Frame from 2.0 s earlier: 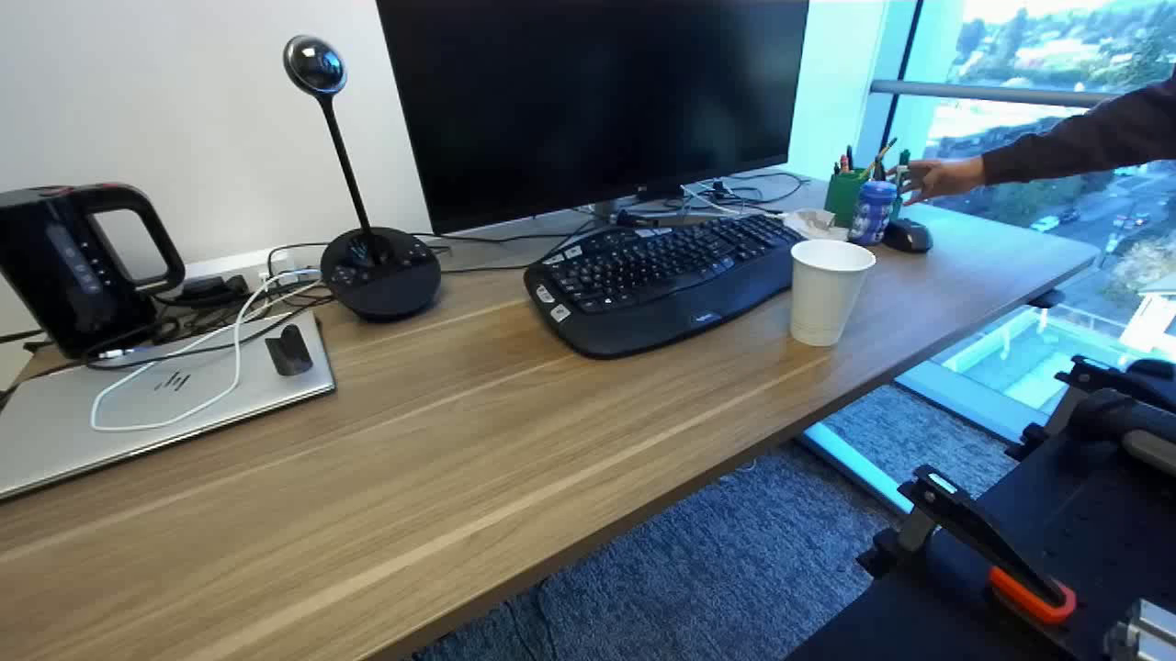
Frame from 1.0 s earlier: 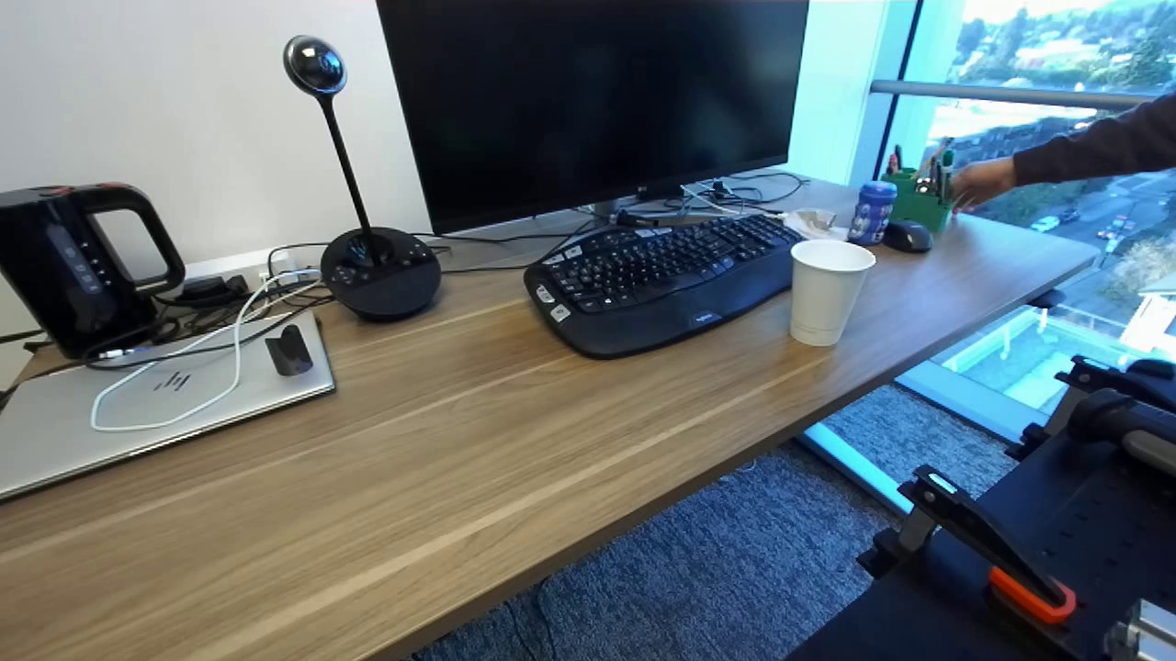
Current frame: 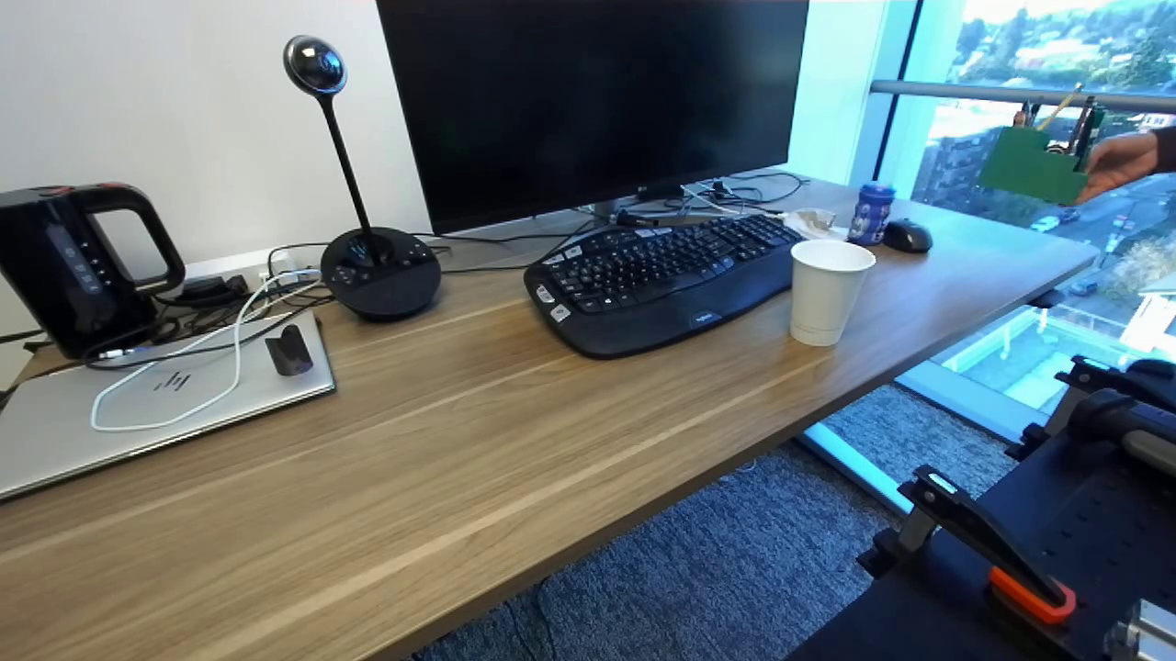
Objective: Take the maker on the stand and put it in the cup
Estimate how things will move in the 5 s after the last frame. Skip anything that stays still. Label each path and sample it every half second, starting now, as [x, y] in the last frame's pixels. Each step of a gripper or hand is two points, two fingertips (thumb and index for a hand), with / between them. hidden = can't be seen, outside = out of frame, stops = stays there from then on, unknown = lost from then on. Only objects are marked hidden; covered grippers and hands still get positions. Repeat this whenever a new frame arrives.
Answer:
green pen holder: [1033, 163] [941, 268] [897, 296] [876, 311] [888, 277] [884, 271] stops
green-capped marker: [1084, 152] [989, 242] [937, 264] [918, 280] [932, 256] stops
white paper cup: [827, 292] [827, 292] [827, 292] [804, 311] stops
human hand: [1093, 156]/[1075, 171] [1000, 235]/[985, 254] [950, 264]/[937, 272] [931, 283]/[918, 284] [947, 261]/[934, 264] [941, 258]/[935, 269] [946, 265]/[944, 277] [954, 272]/[957, 286] outside outside outside

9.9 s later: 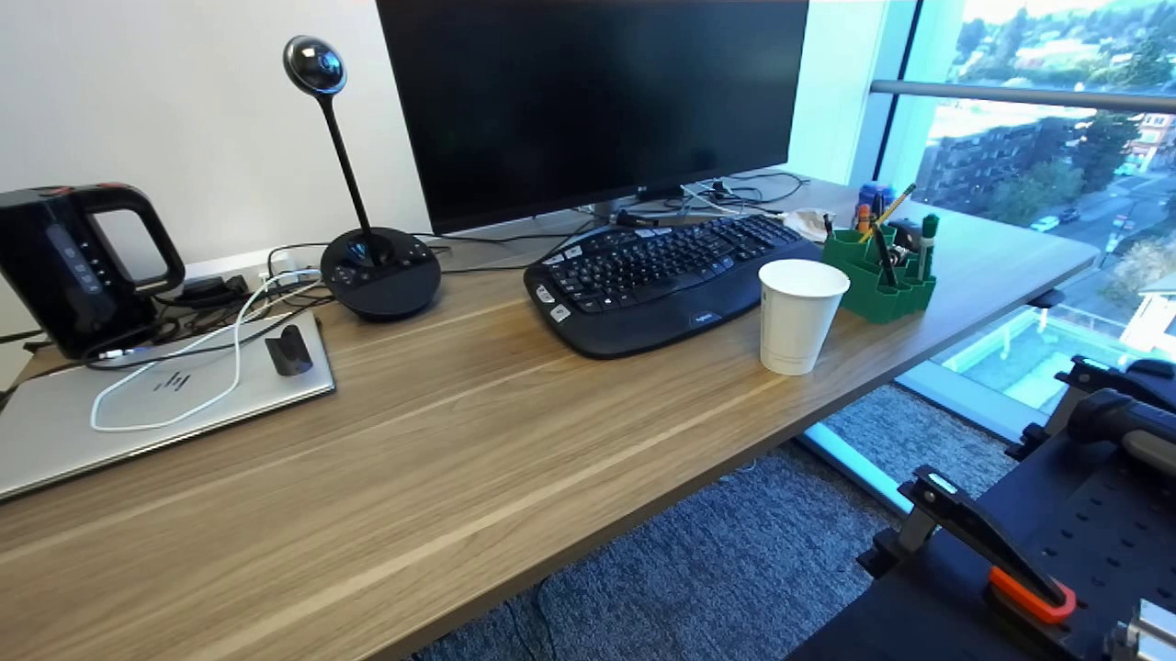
gripper: outside outside outside outside/[1159, 32] outside/[1167, 5] [1106, 7]/outside [1076, 13]/[1037, 7] [1076, 13]/[1037, 8] [1048, 55]/[993, 64] [1034, 115]/[964, 133] [1007, 104]/[921, 113]

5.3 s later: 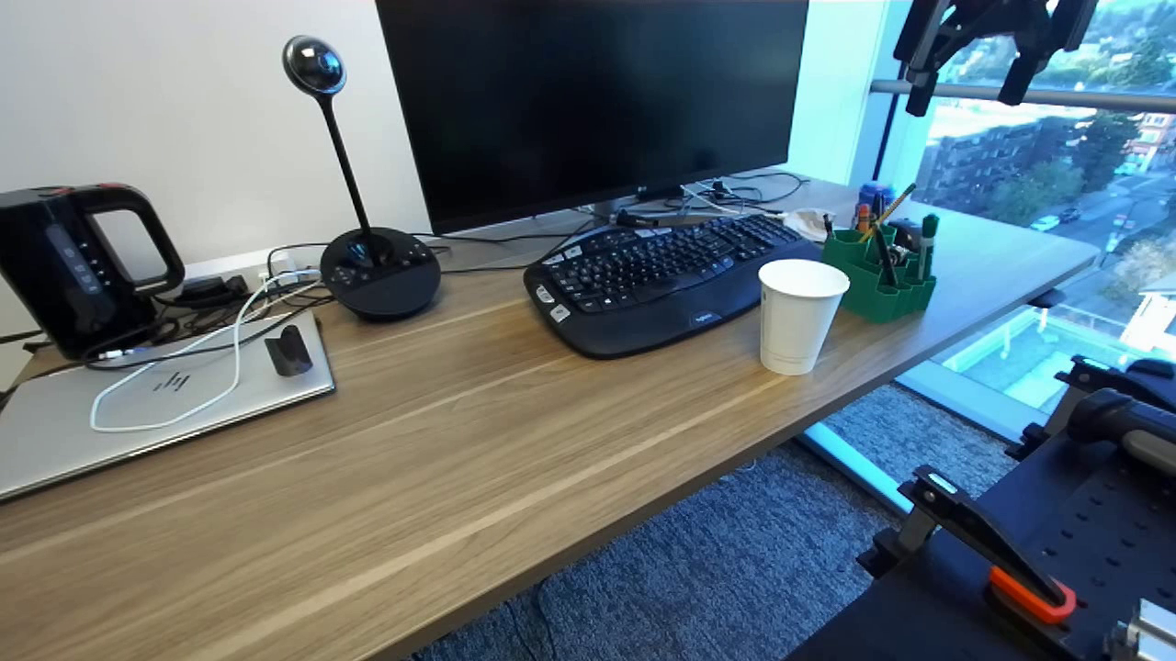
gripper: [1004, 105]/[917, 115] [1005, 108]/[919, 119] [1000, 112]/[919, 126] [1025, 108]/[947, 123] [1029, 120]/[951, 131] [1009, 140]/[936, 147] [1010, 141]/[936, 148] [1010, 166]/[938, 179] [1006, 181]/[934, 195] [1001, 174]/[930, 187] [1005, 187]/[935, 201]

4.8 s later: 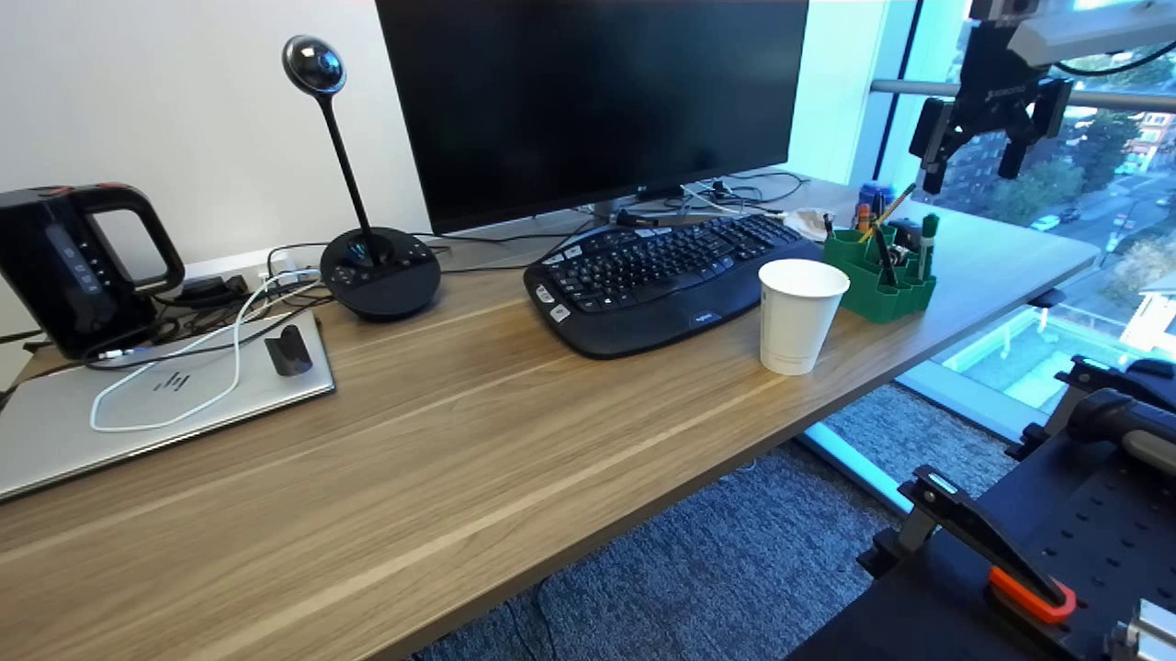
gripper: [1004, 178]/[933, 192] [1009, 204]/[940, 221] [1006, 217]/[938, 236] [996, 216]/[929, 235] [980, 221]/[915, 241] [967, 222]/[904, 243] [963, 214]/[900, 235] [968, 210]/[906, 231] [971, 211]/[909, 232] [960, 223]/[921, 236] [948, 231]/[935, 236]

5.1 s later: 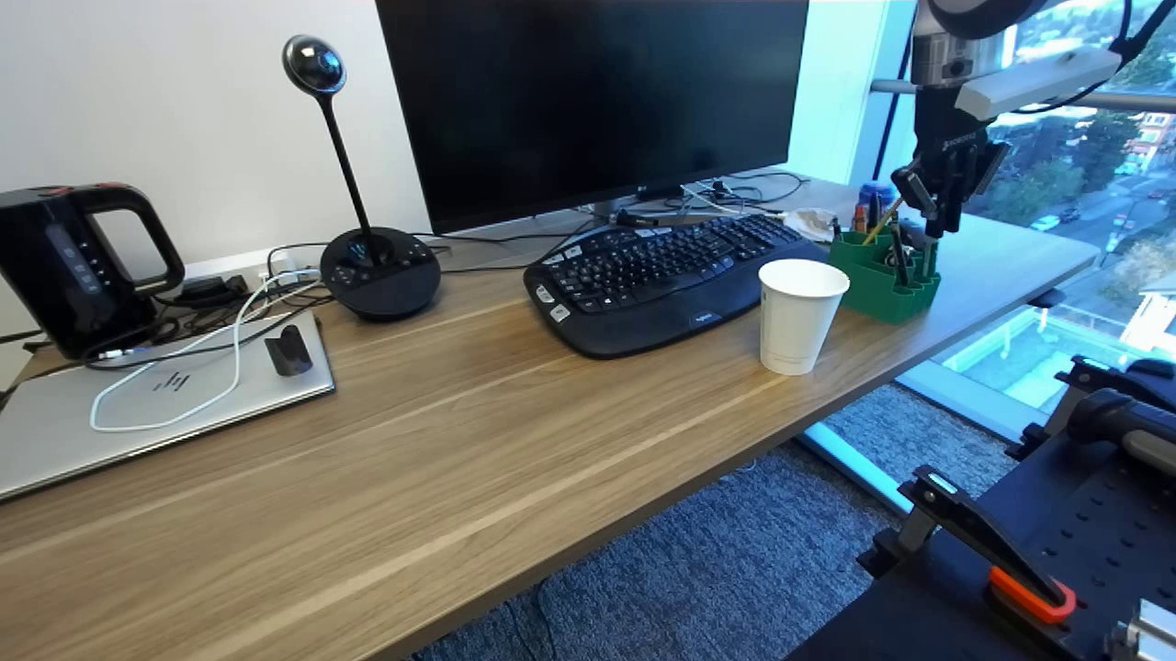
green-capped marker: [930, 261] [929, 260] [922, 252] [914, 219] [906, 194] [897, 173] [891, 157] [891, 155] [886, 158] [879, 164] [871, 169]
gripper: [948, 231]/[935, 236] [948, 231]/[935, 236] [941, 221]/[929, 225] [933, 189]/[920, 192] [925, 159]/[912, 161] [918, 139]/[906, 140] [919, 120]/[907, 121] [923, 120]/[911, 121] [912, 111]/[901, 112] [885, 116]/[874, 117] [892, 121]/[883, 122]

